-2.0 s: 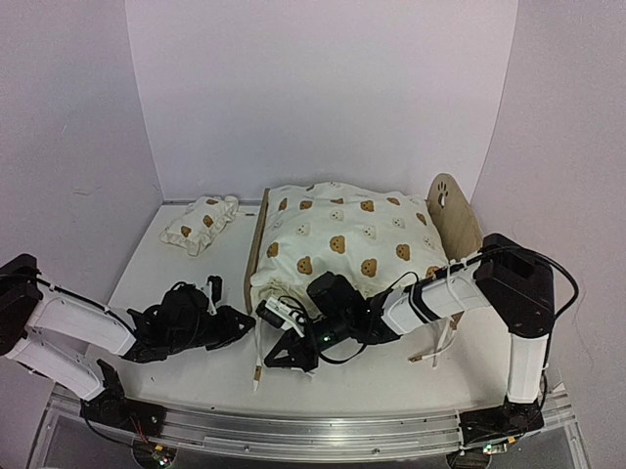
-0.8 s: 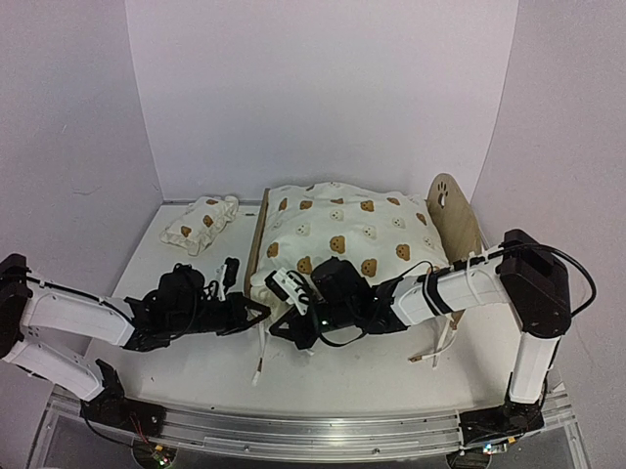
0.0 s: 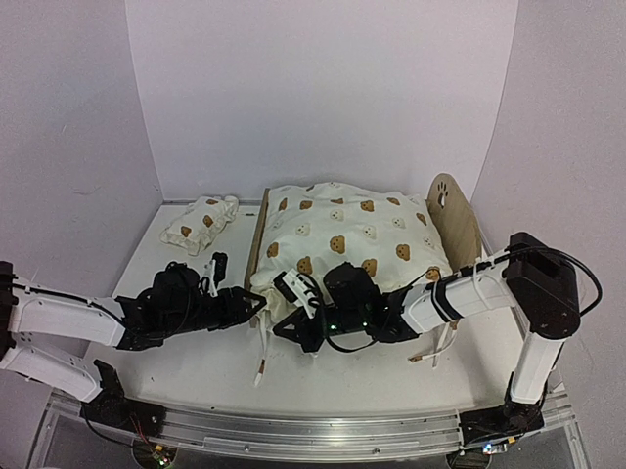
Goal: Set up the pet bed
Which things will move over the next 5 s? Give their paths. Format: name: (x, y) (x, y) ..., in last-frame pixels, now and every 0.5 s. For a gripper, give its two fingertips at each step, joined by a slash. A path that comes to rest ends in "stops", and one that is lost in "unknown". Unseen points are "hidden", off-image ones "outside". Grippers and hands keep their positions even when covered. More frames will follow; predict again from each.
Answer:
robot's left gripper: (251, 306)/(264, 300) (255, 302)/(268, 299) (285, 269)/(285, 269) (268, 287)/(279, 282) (244, 317)/(248, 316) (260, 314)/(265, 313) (260, 312)/(267, 309) (256, 308)/(264, 305) (256, 303)/(256, 303) (252, 313)/(252, 313) (251, 317)/(251, 317)
robot's right gripper: (275, 331)/(275, 331) (275, 330)/(275, 330) (281, 328)/(281, 328) (283, 318)/(283, 318) (281, 321)/(282, 321) (280, 324)/(280, 323) (279, 324)/(280, 324) (279, 324)/(279, 323) (278, 323)/(278, 323) (252, 313)/(252, 313) (256, 307)/(257, 307)

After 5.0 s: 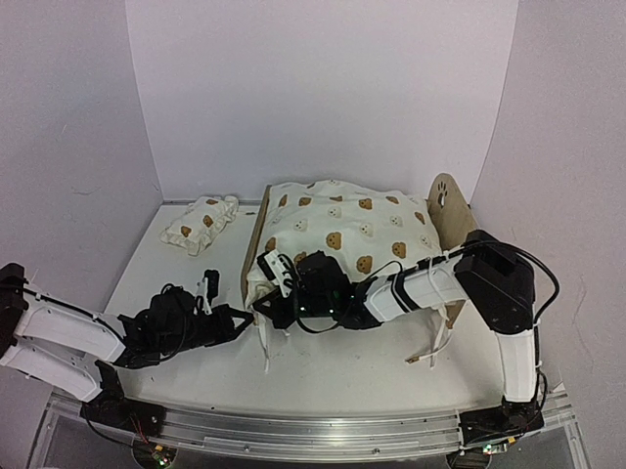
robot's left gripper: (251, 317)/(251, 317) (251, 319)/(257, 317) (223, 302)/(235, 291) (230, 316)/(241, 303) (228, 316)/(239, 306) (230, 318)/(239, 311) (239, 301)/(251, 295) (235, 313)/(248, 307) (222, 313)/(236, 302) (224, 318)/(228, 309) (221, 317)/(225, 301)
robot's right gripper: (255, 306)/(256, 306) (242, 310)/(242, 310) (241, 312)/(241, 312) (240, 313)/(240, 313) (241, 315)/(241, 314) (241, 315)/(241, 314) (241, 315)/(242, 315) (240, 319)/(240, 319) (241, 309)/(241, 309) (238, 309)/(238, 309) (234, 315)/(235, 314)

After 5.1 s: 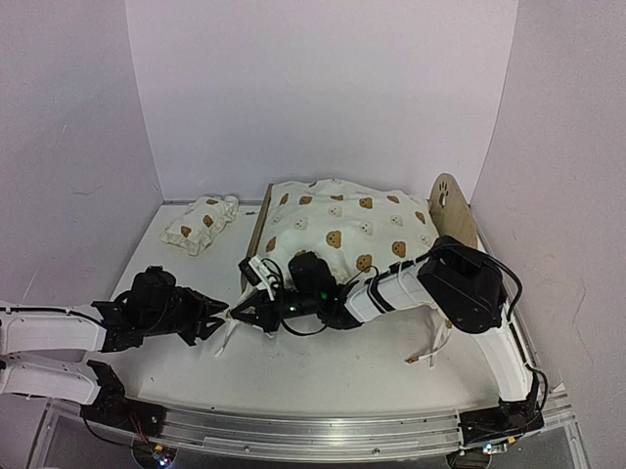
robot's left gripper: (223, 319)/(226, 305) (231, 316)/(234, 307) (233, 300)/(237, 293) (245, 306)/(247, 303) (255, 319)/(257, 317) (239, 316)/(242, 312) (226, 296)/(231, 288) (233, 311)/(239, 301) (220, 312)/(226, 294) (232, 299)/(235, 288) (236, 306)/(239, 292)
robot's right gripper: (234, 314)/(234, 313) (245, 312)/(246, 312) (246, 308)/(247, 308) (249, 305)/(249, 305) (249, 302)/(250, 302) (244, 298)/(245, 298) (243, 299)/(243, 299) (238, 301)/(239, 300) stops

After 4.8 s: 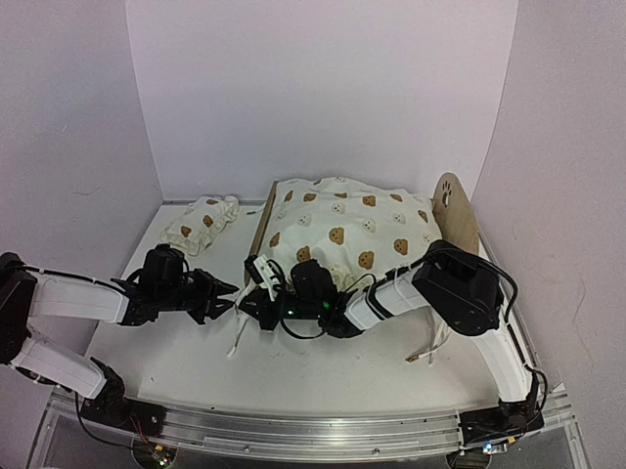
robot's left gripper: (234, 302)/(237, 289) (238, 302)/(240, 294) (238, 298)/(238, 298) (238, 292)/(238, 292) (238, 291)/(238, 290) (232, 283)/(232, 282) (237, 268)/(237, 267) (237, 274)/(238, 273) (237, 277)/(237, 277) (237, 281)/(237, 281) (239, 287)/(239, 286)
robot's right gripper: (237, 304)/(237, 304) (238, 301)/(239, 301) (239, 303)/(241, 301) (231, 332)/(252, 325) (245, 335)/(264, 330) (252, 329)/(253, 328) (270, 332)/(291, 314) (271, 315)/(275, 291) (268, 288)/(269, 286) (290, 289)/(290, 289) (289, 301)/(298, 289)

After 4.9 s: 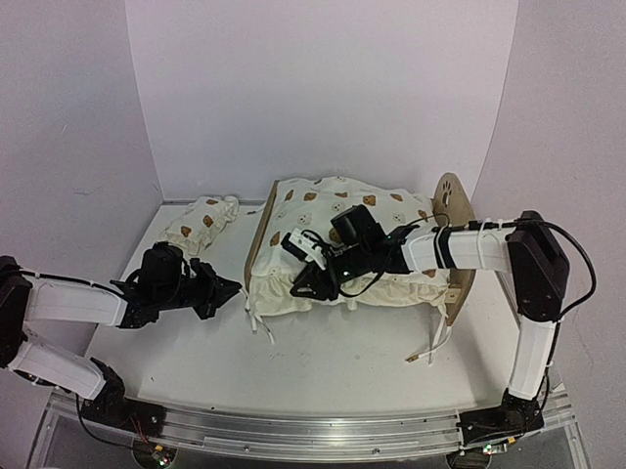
robot's left gripper: (239, 286)/(239, 286) (240, 287)/(240, 287) (239, 287)/(240, 286) (220, 252)/(220, 252) (209, 248)/(209, 247) (189, 261)/(190, 256) (187, 258)/(209, 234) (310, 201)/(322, 195) (293, 224)/(313, 222) (309, 183)/(331, 180) (289, 196)/(313, 192)
robot's right gripper: (292, 294)/(296, 286) (267, 333)/(286, 320) (258, 337)/(266, 332) (279, 332)/(280, 332) (293, 327)/(294, 326) (288, 341)/(300, 331) (348, 261)/(381, 249) (362, 216)/(384, 218) (386, 228)/(417, 224) (383, 189)/(400, 189) (406, 194)/(423, 191)

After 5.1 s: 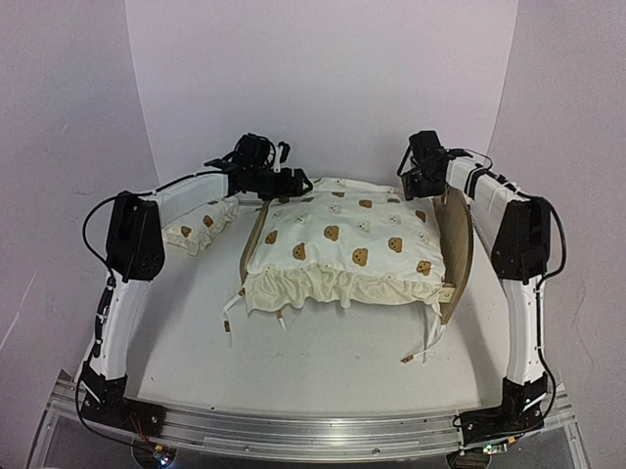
small bear-print pillow: (200, 224) (200, 224) (200, 224) (200, 224) (201, 223) (230, 206) (292, 201) (307, 241) (329, 237) (376, 220) (424, 203)
robot's left gripper: (286, 191)/(311, 187) (303, 181)/(324, 174) (283, 231)/(310, 233) (168, 202)/(200, 186) (173, 234)/(198, 218) (192, 224)/(193, 224) (267, 182)/(268, 183) (285, 225)/(286, 227) (281, 230)/(283, 232) (287, 222)/(289, 225) (246, 172)/(281, 195)
robot's right gripper: (408, 192)/(426, 189) (387, 219)/(409, 215) (420, 258)/(445, 251) (414, 202)/(443, 200) (409, 213)/(437, 210) (398, 213)/(422, 204) (314, 189)/(338, 152) (312, 229)/(330, 189) (307, 247)/(324, 212) (315, 225)/(316, 224) (428, 190)/(429, 190)

